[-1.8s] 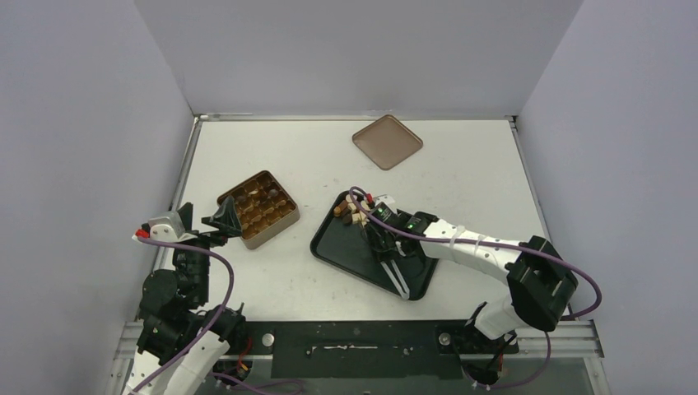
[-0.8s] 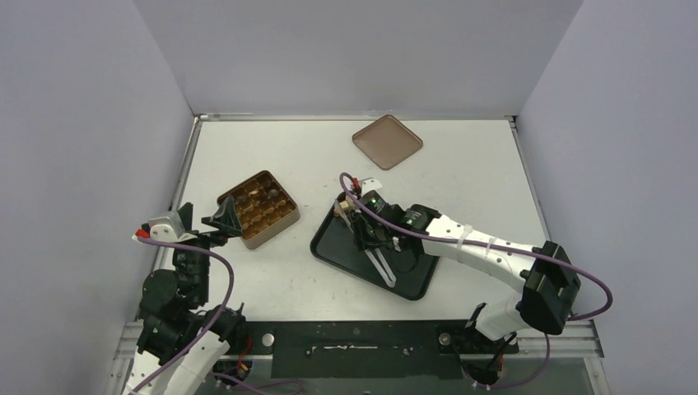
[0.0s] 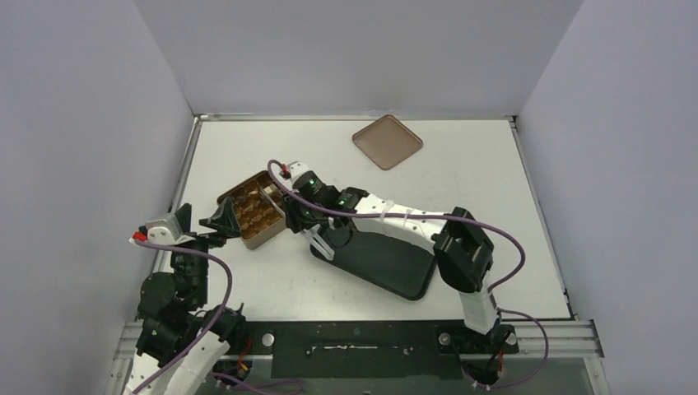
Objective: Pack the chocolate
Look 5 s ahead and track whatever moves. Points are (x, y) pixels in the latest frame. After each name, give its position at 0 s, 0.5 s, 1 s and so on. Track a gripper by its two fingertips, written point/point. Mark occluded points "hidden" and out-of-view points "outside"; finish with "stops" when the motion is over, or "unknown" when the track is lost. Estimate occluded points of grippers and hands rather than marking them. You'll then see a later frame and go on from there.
metal tongs: (299, 224) (283, 228) (279, 230) (279, 230) (279, 229) (285, 229) (320, 220) (359, 234) (377, 251) stops
white chocolate piece: (267, 191) (250, 200) (247, 204) stops
right gripper: (294, 228)/(305, 222) (279, 233)/(289, 226) (275, 235)/(285, 227) (275, 235)/(285, 227) (274, 234)/(285, 225) (280, 234)/(292, 226) (316, 226)/(329, 219) (354, 238)/(367, 232) (371, 254)/(385, 248) stops

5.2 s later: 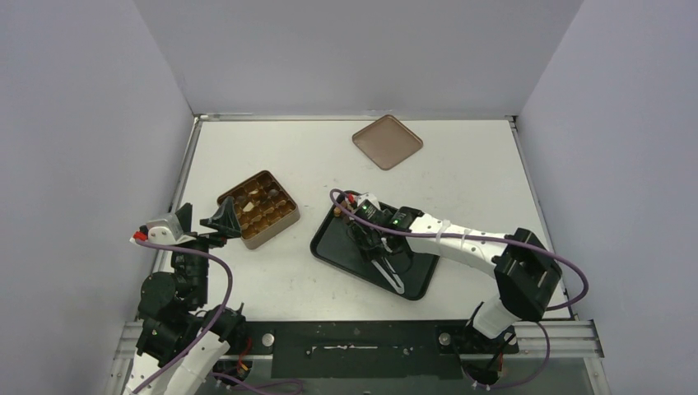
metal tongs: (374, 254) (372, 255) (374, 255) (375, 254) (362, 242) (332, 229) (315, 228) (310, 229) (311, 227) (318, 223) (335, 227)
dark chocolate piece: (347, 219) (347, 219) (348, 218) (349, 217) (334, 204) (304, 191) (285, 192) (278, 193) stops
right gripper: (368, 256)/(382, 251) (365, 256)/(377, 251) (368, 256)/(379, 251) (370, 256)/(381, 251) (357, 245)/(368, 240) (327, 232)/(338, 226) (309, 231)/(320, 224) (304, 231)/(315, 225) (306, 230)/(317, 223) (312, 227)/(325, 220) (329, 231)/(342, 224)

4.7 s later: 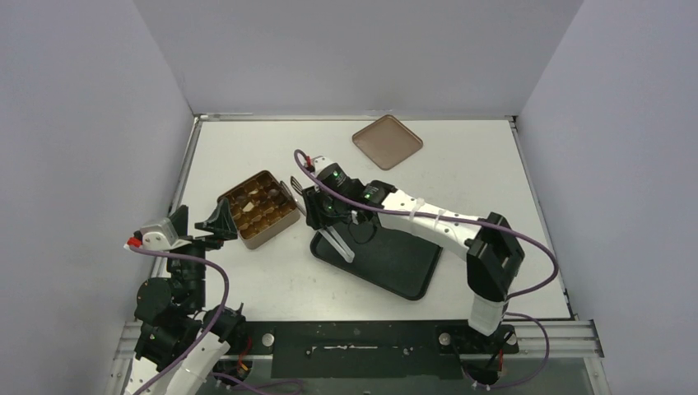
metal tongs: (321, 222) (342, 230) (363, 239) (368, 237) (372, 236) (371, 236) (371, 237) (370, 237) (369, 242) (368, 251) (367, 254)
right gripper: (315, 226)/(328, 219) (337, 234)/(349, 227) (358, 242)/(370, 234) (363, 240)/(374, 233) (366, 239)/(377, 231) (366, 240)/(377, 232) (365, 240)/(376, 232) (365, 240)/(375, 232) (364, 245)/(375, 238) (363, 253)/(375, 246) (362, 256)/(374, 250)

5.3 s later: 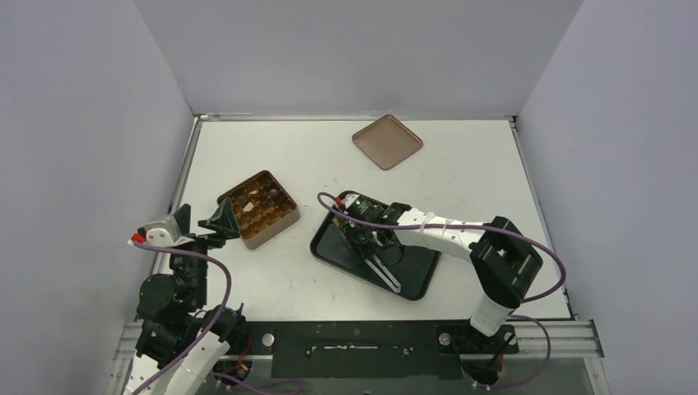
metal tongs: (366, 255) (367, 253) (371, 256) (367, 254) (366, 253) (371, 250) (383, 248) (383, 253) (376, 254) (371, 253) (368, 252)
caramel chocolate piece: (336, 223) (336, 223) (338, 222) (329, 194) (313, 158) (307, 119) (315, 118) stops
right gripper: (361, 256)/(372, 251) (362, 255)/(373, 249) (365, 260)/(377, 254) (362, 257)/(372, 252) (362, 254)/(371, 250) (366, 251)/(377, 246) (376, 248)/(389, 244) (376, 253)/(389, 249) (369, 254)/(382, 250) (365, 253)/(378, 249) (362, 252)/(375, 248)

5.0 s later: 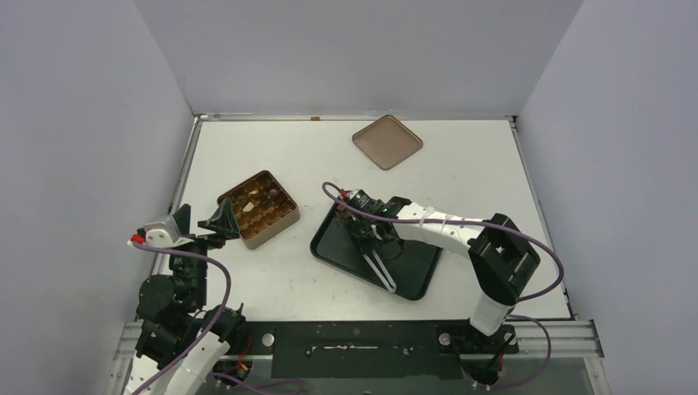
metal tongs: (369, 252) (365, 254) (365, 254) (366, 254) (367, 254) (364, 252) (362, 248) (329, 228) (301, 233) (293, 240) (295, 236)
dark chocolate piece: hidden hidden hidden hidden hidden hidden (336, 207) (301, 187) (270, 195) (262, 203) (262, 203)
right gripper: (362, 252)/(375, 248) (359, 255)/(372, 250) (358, 255)/(370, 251) (359, 255)/(371, 251) (361, 255)/(373, 250) (359, 253)/(370, 249) (356, 248)/(367, 244) (324, 230)/(335, 226) (296, 237)/(307, 232) (288, 243)/(299, 238) (289, 240)/(302, 235)

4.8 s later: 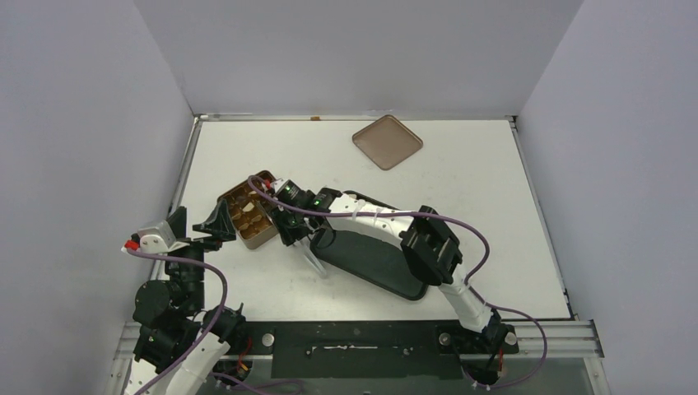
metal tongs: (294, 237) (298, 234) (319, 234) (328, 231) (330, 231) (334, 230) (357, 234) (382, 238) (389, 241) (386, 241) (383, 241)
left gripper: (183, 206)/(225, 197) (183, 206)/(225, 197) (194, 203)/(230, 193) (260, 194)/(288, 197) (272, 191)/(300, 199) (281, 193)/(302, 205) (266, 186)/(293, 193) (243, 194)/(277, 191) (242, 195)/(275, 193) stops
right gripper: (288, 241)/(301, 236) (291, 239)/(304, 234) (315, 241)/(328, 235) (326, 242)/(340, 236) (328, 242)/(342, 236) (331, 238)/(345, 229) (353, 241)/(366, 233) (378, 243)/(391, 237) (384, 245)/(397, 239) (381, 245)/(393, 238) (377, 244)/(389, 238)

